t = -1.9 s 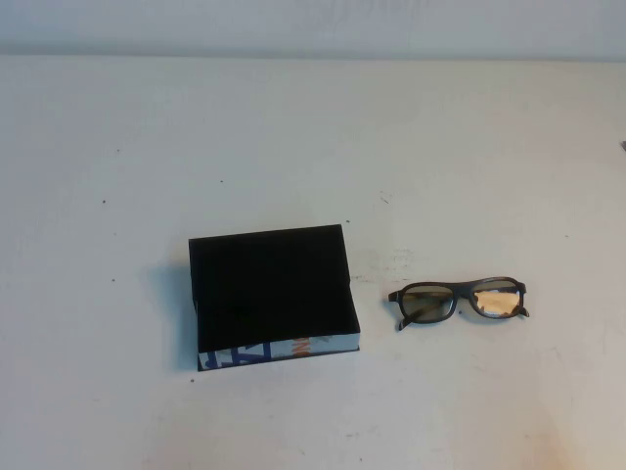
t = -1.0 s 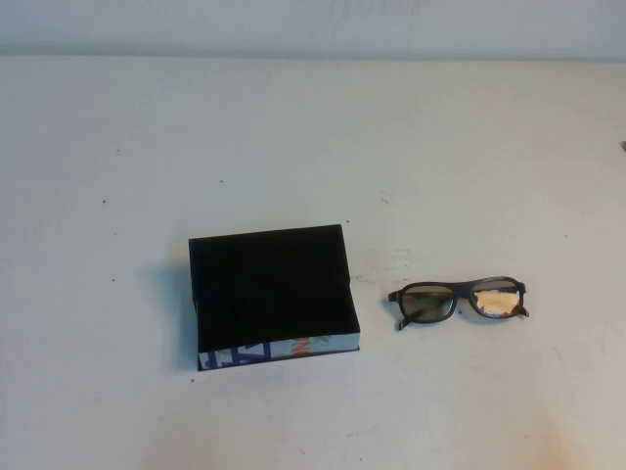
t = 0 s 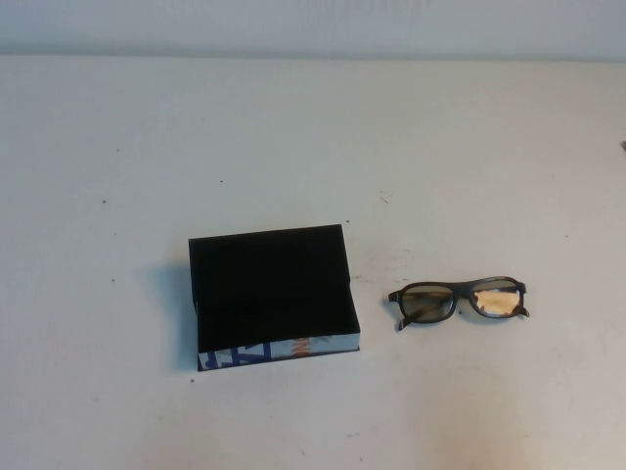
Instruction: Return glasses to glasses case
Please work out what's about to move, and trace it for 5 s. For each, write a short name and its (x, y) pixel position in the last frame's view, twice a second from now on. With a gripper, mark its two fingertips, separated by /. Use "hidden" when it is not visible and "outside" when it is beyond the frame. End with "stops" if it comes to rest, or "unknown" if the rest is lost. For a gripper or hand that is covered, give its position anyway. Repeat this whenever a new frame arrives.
robot's right gripper: outside (606, 310)/(606, 310) (473, 281)/(478, 268) (474, 313)/(477, 283) (461, 302)/(458, 250) (464, 326)/(455, 275) (464, 317)/(456, 267) (460, 338)/(451, 290) (458, 330)/(452, 298) (456, 314)/(454, 308) (467, 315)/(465, 309)

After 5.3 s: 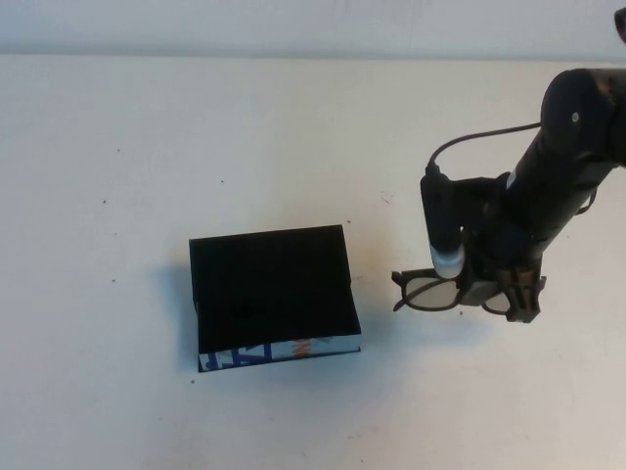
dark-framed glasses: (468, 292) (367, 297) (286, 303) (283, 313) (278, 326) (279, 330) (280, 332) (279, 327) stops
black glasses case with printed side: (273, 298) (275, 304) (276, 308) (276, 308) (276, 309) (276, 310) (276, 310) (274, 305) stops
robot's right gripper: (466, 302)/(464, 295) (342, 273)/(340, 265) (287, 300)/(285, 294) (285, 314)/(283, 308) (274, 330)/(272, 323) (275, 333)/(272, 321) (277, 329)/(270, 296) (307, 242)/(310, 237) (387, 264)/(387, 264) (419, 214)/(419, 214) (425, 230)/(425, 229)

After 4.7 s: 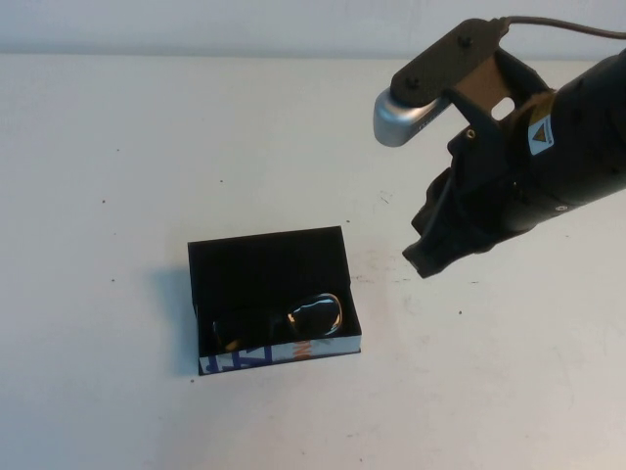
robot's left gripper: outside outside (164, 379)/(164, 379) (285, 392)/(285, 392) (270, 405)/(270, 405) (279, 376)/(279, 376) (274, 370)/(274, 370) (273, 368)/(273, 368) (269, 363)/(269, 363) stops
robot's right gripper: (424, 228)/(424, 228) (424, 230)/(424, 230) (408, 232)/(408, 232) (394, 171)/(394, 171) (345, 179)/(345, 179) (326, 192)/(327, 192) (304, 213)/(304, 213) (297, 232)/(297, 232) (289, 220)/(290, 220) (306, 220)/(306, 220) (305, 232)/(306, 232)

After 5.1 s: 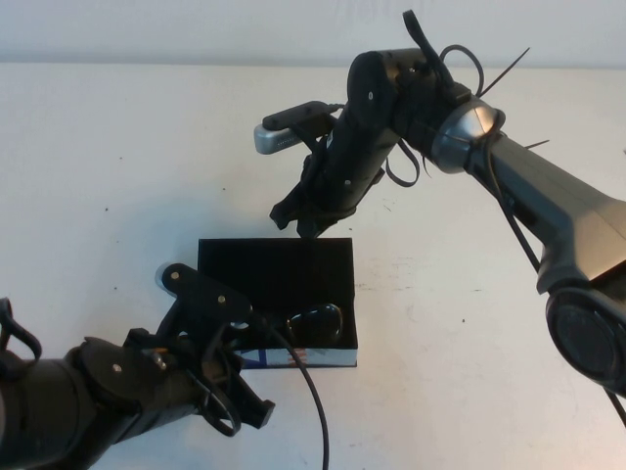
black glasses case with printed side: (277, 304) (277, 303) (277, 303) (277, 303) (276, 297) (275, 295) (274, 295) (273, 299) (271, 311) (269, 320) (269, 320)
robot's left gripper: (269, 363)/(269, 363) (267, 365)/(267, 365) (264, 367)/(264, 367) (264, 366)/(264, 366) (261, 363)/(261, 363) (261, 363)/(261, 363) (261, 363)/(261, 363) (259, 360)/(259, 360) stops
robot's right gripper: (303, 232)/(304, 232) (290, 213)/(290, 213) (305, 215)/(305, 215) (292, 235)/(292, 235) (285, 221)/(285, 221) (306, 233)/(306, 233) (293, 233)/(293, 233) (282, 251)/(282, 251) (288, 270)/(288, 270) (279, 309)/(279, 309) (291, 341)/(291, 341)

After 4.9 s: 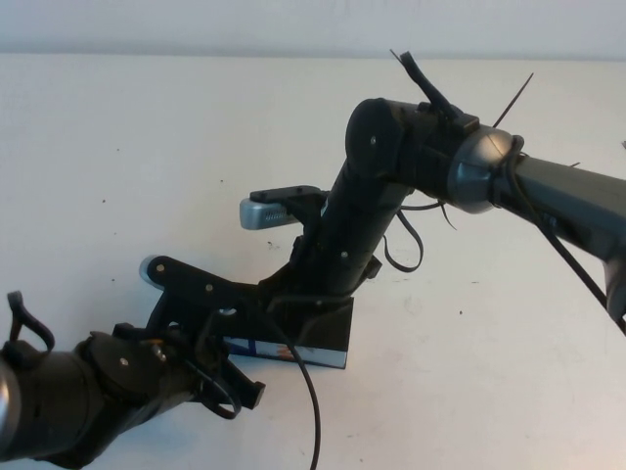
robot's left gripper: (256, 357)/(256, 357) (271, 317)/(272, 317) (47, 217)/(47, 217) outside outside outside outside outside outside outside outside
robot's right gripper: (291, 341)/(291, 341) (301, 301)/(301, 301) (425, 272)/(425, 272) (609, 363)/(610, 363) outside (613, 409)/(613, 409) outside outside stops

